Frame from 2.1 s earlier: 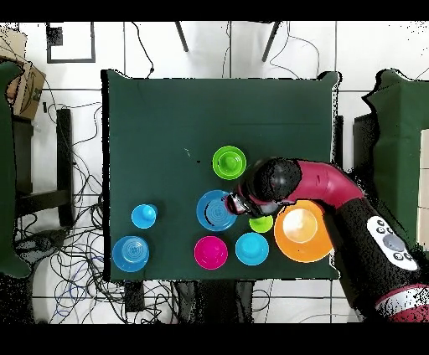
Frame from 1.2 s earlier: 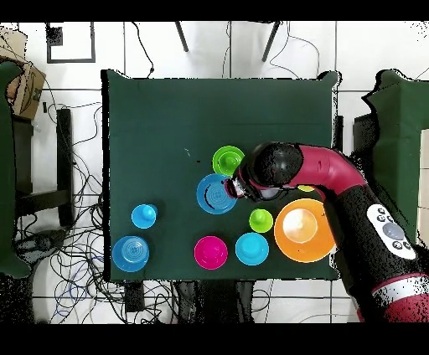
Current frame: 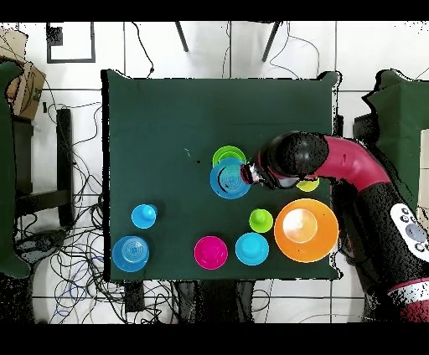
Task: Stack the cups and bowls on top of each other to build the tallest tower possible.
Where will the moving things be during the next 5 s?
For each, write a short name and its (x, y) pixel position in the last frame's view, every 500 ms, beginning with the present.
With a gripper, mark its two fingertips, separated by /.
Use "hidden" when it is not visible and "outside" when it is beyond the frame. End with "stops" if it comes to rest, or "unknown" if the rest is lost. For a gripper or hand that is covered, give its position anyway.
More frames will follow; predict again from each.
gripper: (251, 176)/(251, 176) (255, 176)/(255, 176) (251, 177)/(251, 177) (248, 174)/(248, 174) (248, 172)/(248, 172) (247, 168)/(247, 168) (247, 165)/(247, 165) (248, 164)/(248, 164) (250, 164)/(250, 164) (245, 167)/(257, 163) (246, 167)/(258, 163)

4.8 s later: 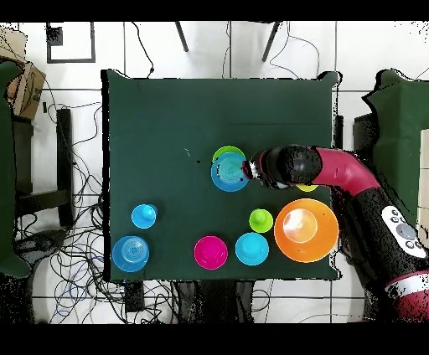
gripper: (246, 167)/(258, 163) (244, 166)/(256, 162) (242, 167)/(254, 163) (240, 166)/(252, 161) (248, 170)/(261, 166) (262, 174)/(273, 168) (261, 179)/(270, 173) (258, 178)/(267, 172) (264, 181)/(273, 174) (275, 184)/(283, 176) (288, 186)/(297, 177)

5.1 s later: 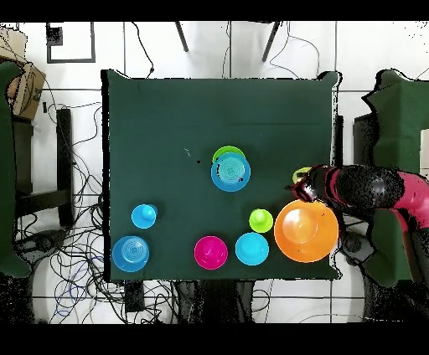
gripper: (290, 186)/(299, 177) (293, 184)/(302, 174) (291, 184)/(300, 174) (288, 179)/(295, 168) (290, 173)/(295, 162) (291, 173)/(296, 161) (302, 172)/(307, 159) (330, 173)/(336, 160) (355, 189)/(363, 176) (347, 212)/(355, 200) (330, 227)/(337, 215)

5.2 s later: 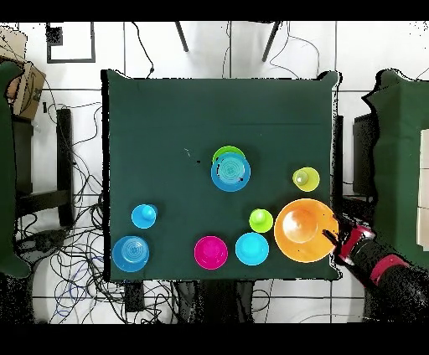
gripper: (327, 230)/(335, 218) (325, 239)/(333, 228) (318, 241)/(326, 231) (305, 239)/(312, 228) (299, 233)/(307, 223) (306, 228)/(314, 218) (315, 222)/(323, 212) (315, 221)/(322, 211) (315, 211)/(323, 202) (321, 204)/(329, 194) (320, 202)/(328, 192)

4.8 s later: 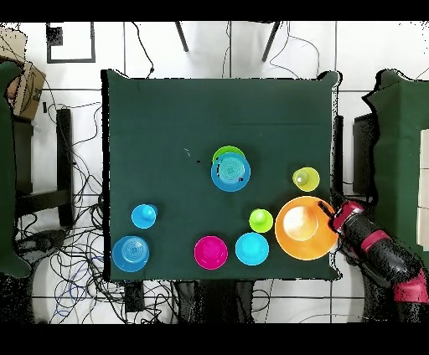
large orange bowl: (307, 228) (307, 228) (307, 228) (305, 230) (303, 228) (302, 227) (299, 225) (287, 225) (271, 231) (269, 237) (270, 245)
lime green cup: (261, 220) (261, 220) (261, 220) (261, 220) (259, 220) (259, 220) (255, 219) (246, 214) (231, 208) stops
light blue bowl: (252, 249) (252, 249) (252, 249) (252, 249) (252, 249) (252, 249) (252, 249) (249, 251) (239, 259) (236, 262) (234, 267)
pink bowl: (211, 253) (211, 253) (211, 253) (211, 253) (211, 253) (211, 253) (211, 253) (210, 253) (205, 256) stops
gripper: (321, 202)/(328, 192) (320, 203)/(327, 193) (319, 206)/(326, 196) (312, 210)/(319, 201) (303, 205)/(309, 195) (302, 204)/(307, 194) (302, 203)/(307, 194) (295, 204)/(302, 196) (290, 215)/(292, 214) (292, 229)/(292, 229) (292, 239)/(292, 239)

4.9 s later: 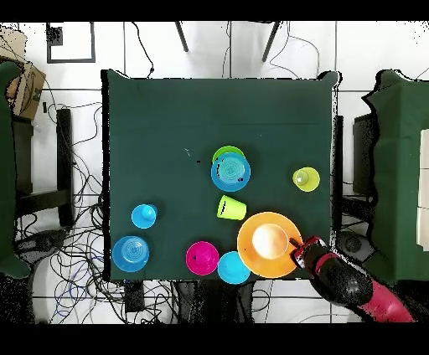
large orange bowl: (269, 244) (273, 249) (278, 258) (279, 264) (278, 267) (278, 270) (275, 270) (266, 259) (258, 242) (254, 221) (257, 207)
gripper: (292, 239)/(292, 239) (296, 243)/(296, 243) (298, 244)/(298, 244) (293, 244)/(293, 244) (294, 247)/(294, 247) (295, 252)/(295, 252) (295, 254)/(295, 254) (291, 250)/(291, 250) (286, 243)/(286, 243) (280, 230)/(280, 230) (287, 204)/(287, 204)

